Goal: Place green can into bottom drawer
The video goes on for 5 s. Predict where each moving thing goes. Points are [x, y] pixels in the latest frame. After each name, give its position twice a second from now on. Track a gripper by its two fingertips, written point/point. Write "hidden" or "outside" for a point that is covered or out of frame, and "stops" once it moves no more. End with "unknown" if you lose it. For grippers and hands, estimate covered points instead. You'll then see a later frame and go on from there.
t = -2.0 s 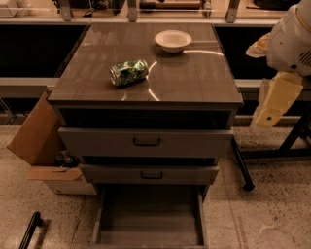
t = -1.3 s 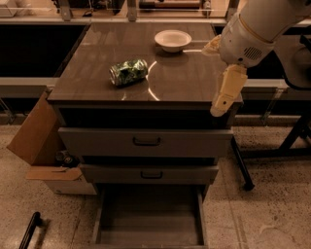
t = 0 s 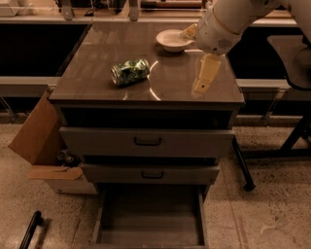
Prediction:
green can: [129, 72] [129, 72] [129, 72] [129, 72] [129, 72] [129, 72] [128, 75] [127, 79] [134, 79] [147, 87] [162, 104]
robot gripper: [196, 97]/[180, 35] [179, 94]/[163, 37] [162, 90]/[145, 40] [152, 91]/[135, 44] [146, 92]/[129, 47] [142, 94]/[125, 51] [138, 91]/[125, 61] [135, 88]/[128, 70] [141, 88]/[133, 70] [154, 99]/[146, 76] [169, 117]/[163, 93]

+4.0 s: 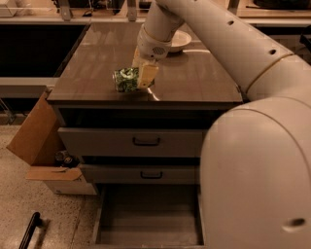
green can: [134, 79] [147, 87] [162, 104] [161, 108] [158, 125] [156, 156] [152, 184] [149, 201] [145, 206] [143, 216] [141, 222]
robot gripper: [141, 88]/[133, 70] [154, 99]/[146, 76] [169, 117]/[163, 93] [168, 120]/[161, 97] [165, 138]/[159, 114] [163, 168]/[157, 145] [158, 195]/[153, 173] [155, 212]/[150, 191] [152, 217]/[147, 196] [148, 227]/[145, 207] [144, 232]/[143, 214]

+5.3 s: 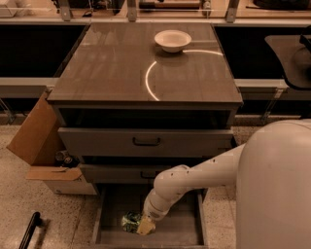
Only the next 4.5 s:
green can: [138, 223] [140, 224] [142, 224] [143, 221] [141, 220] [140, 222] [139, 223] [141, 224] [143, 225] [145, 226]

